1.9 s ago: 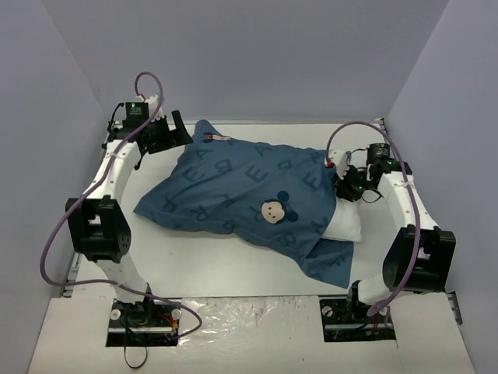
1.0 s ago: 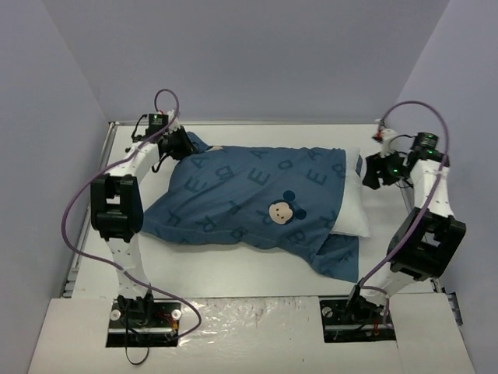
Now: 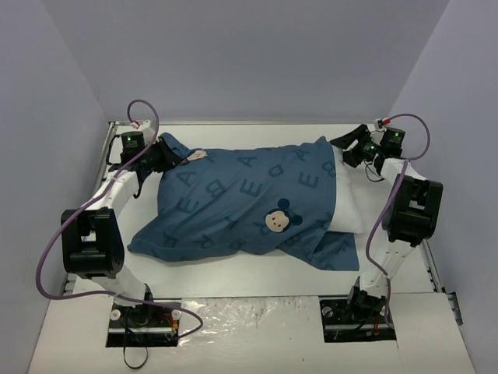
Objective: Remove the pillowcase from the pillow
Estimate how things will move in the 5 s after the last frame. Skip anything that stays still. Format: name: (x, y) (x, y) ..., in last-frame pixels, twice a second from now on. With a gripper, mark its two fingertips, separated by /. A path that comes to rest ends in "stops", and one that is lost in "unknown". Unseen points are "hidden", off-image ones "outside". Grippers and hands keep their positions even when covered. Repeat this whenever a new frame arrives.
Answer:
blue patterned pillowcase: (246, 202) (236, 186) (236, 169) (232, 169) (227, 170) (222, 174) (222, 172) (217, 170) (213, 164) (225, 168) (228, 172)
white pillow: (258, 198) (249, 180) (245, 169) (244, 170) (242, 170) (239, 174) (236, 172) (232, 169) (228, 159) (260, 166) (273, 172)
robot's left gripper: (181, 160)/(182, 160) (171, 139)/(172, 139) (174, 161)/(174, 160) (163, 166)/(169, 163) (153, 163)/(167, 155) (118, 155)/(141, 138) (118, 154)/(135, 137) (118, 143)/(119, 143) (110, 147)/(110, 147) stops
robot's right gripper: (330, 143)/(334, 152) (324, 129)/(324, 129) (321, 166)/(321, 166) (322, 173)/(322, 173) (317, 147)/(317, 147) (315, 158)/(315, 158) (314, 159)/(314, 159) (322, 137)/(322, 137) (311, 106)/(311, 106) (372, 140)/(372, 140) (388, 147)/(388, 147)

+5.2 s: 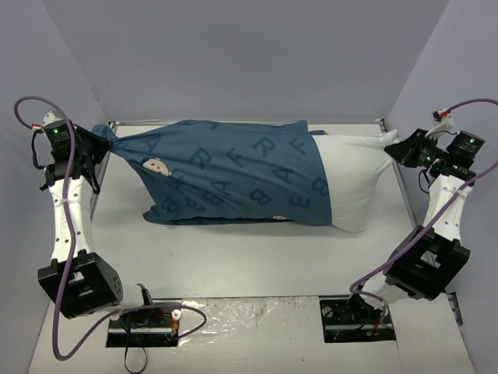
blue patterned pillowcase: (227, 173) (234, 166) (245, 159) (246, 161) (246, 161) (243, 161) (228, 164) (232, 180) (232, 189) (233, 190) (237, 193)
white pillow: (274, 173) (266, 163) (269, 155) (269, 157) (269, 157) (271, 156) (289, 157) (304, 175) (311, 182) stops
robot's left gripper: (106, 142)/(106, 142) (120, 140)/(135, 126) (128, 155)/(154, 143) (154, 199)/(180, 194) (174, 194)/(177, 194) (168, 190)/(168, 190) (117, 178)/(117, 178) (112, 173)/(119, 166) (133, 134)/(157, 122) (197, 142)/(216, 134) (216, 145)/(216, 145)
robot's right gripper: (387, 148)/(387, 148) (360, 121)/(372, 122) (342, 148)/(365, 136) (341, 185)/(358, 166) (346, 175)/(358, 156) (341, 171)/(343, 169) (371, 153)/(371, 153) (376, 171)/(386, 164) (323, 138)/(346, 128) (326, 152)/(350, 156) (337, 161)/(337, 161)

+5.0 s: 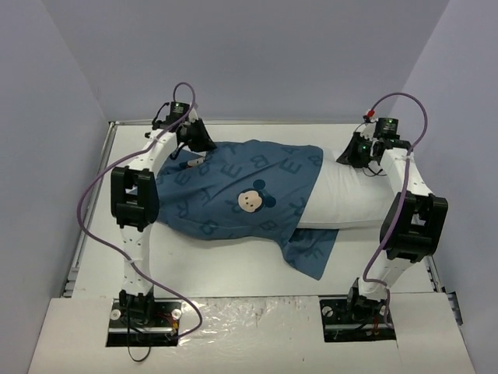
blue patterned pillowcase: (237, 194) (232, 186) (238, 182) (232, 185) (229, 185) (223, 186) (197, 185) (172, 195) (172, 196) (175, 196) (195, 196)
white pillow: (313, 187) (316, 171) (319, 174) (312, 182) (312, 184) (306, 183) (280, 170) (228, 159) (229, 158) (231, 160) (270, 167)
robot's left gripper: (217, 148)/(217, 147) (177, 116)/(177, 116) (107, 129)/(107, 129) (208, 143)/(227, 133) (210, 138)/(230, 125) (218, 146)/(218, 146) (137, 137)/(137, 137) (130, 154)/(130, 154) (144, 155)/(144, 155) (150, 155)/(150, 155) (147, 152)/(147, 152)
robot's right gripper: (337, 162)/(337, 162) (344, 134)/(344, 134) (379, 138)/(379, 138) (348, 149)/(348, 149) (347, 153)/(347, 153) (343, 153)/(343, 153) (358, 142)/(358, 142) (330, 146)/(352, 138) (292, 118)/(309, 121) (283, 143)/(289, 142) (334, 148)/(334, 148)

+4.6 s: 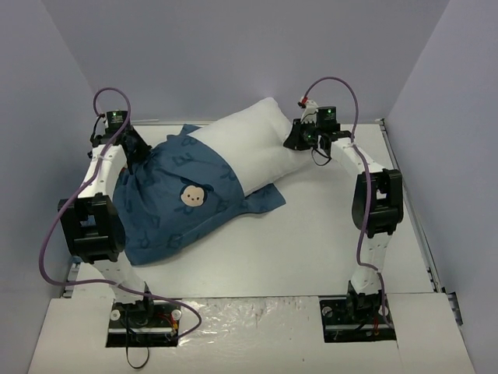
blue patterned pillowcase: (176, 196) (197, 196) (209, 196) (208, 195) (209, 194) (209, 189) (205, 182) (182, 204) (179, 209) (183, 184) (191, 181)
white pillow: (231, 161) (275, 168) (302, 171) (302, 171) (302, 171) (301, 168) (298, 160) (311, 169) (314, 165) (326, 162) (359, 155)
robot's left gripper: (150, 154)/(150, 154) (146, 153)/(146, 153) (147, 158)/(152, 154) (173, 145)/(200, 148) (197, 222)/(222, 232) (203, 227)/(206, 228) (168, 216)/(168, 216) (93, 196)/(93, 196) (151, 158)/(151, 158) (183, 126)/(183, 126) (192, 120)/(192, 120)
robot's right gripper: (284, 145)/(285, 145) (353, 150)/(353, 150) (365, 176)/(367, 176) (321, 186)/(324, 157) (313, 194)/(312, 166) (311, 185)/(311, 172) (327, 153)/(327, 153) (359, 154)/(359, 154) (344, 146)/(344, 145) (341, 144)/(341, 144) (370, 124)/(370, 124)

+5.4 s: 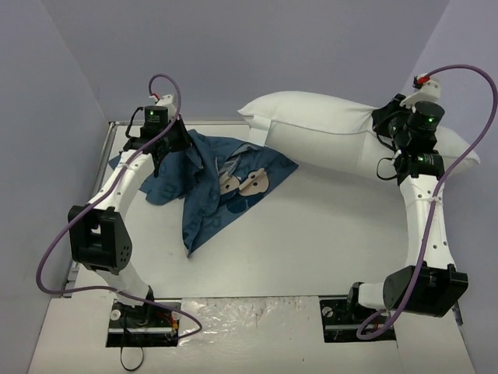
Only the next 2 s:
white pillow: (356, 136) (340, 152) (320, 192) stops
robot's left gripper: (193, 141)/(193, 141) (190, 160)/(190, 160) (191, 173)/(192, 173) (165, 173)/(190, 171) (150, 188)/(177, 184)
robot's right gripper: (374, 111)/(374, 111) (355, 149)/(355, 149) (305, 172)/(313, 171) (336, 141)/(362, 136) (365, 162)/(397, 164)

